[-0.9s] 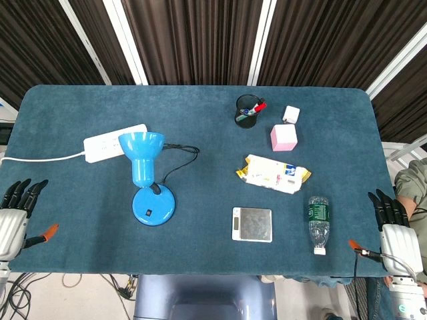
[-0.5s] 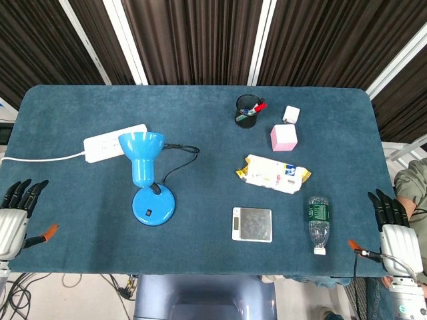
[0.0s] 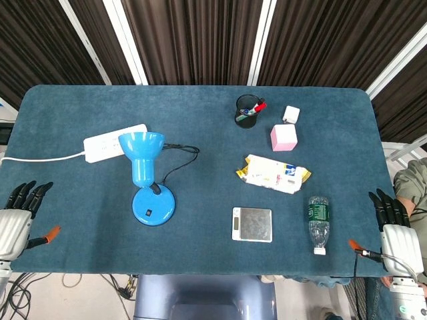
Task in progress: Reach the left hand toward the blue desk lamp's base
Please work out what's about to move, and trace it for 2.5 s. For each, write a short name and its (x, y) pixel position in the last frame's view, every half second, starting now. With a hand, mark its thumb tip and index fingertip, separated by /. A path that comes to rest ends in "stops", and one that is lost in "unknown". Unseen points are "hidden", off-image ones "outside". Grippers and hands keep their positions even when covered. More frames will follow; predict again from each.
left robot hand: (59, 227)/(53, 183) (65, 227)/(61, 185) (106, 231)/(117, 204) (126, 233)/(141, 211) (134, 233)/(148, 212) (136, 233)/(149, 212)

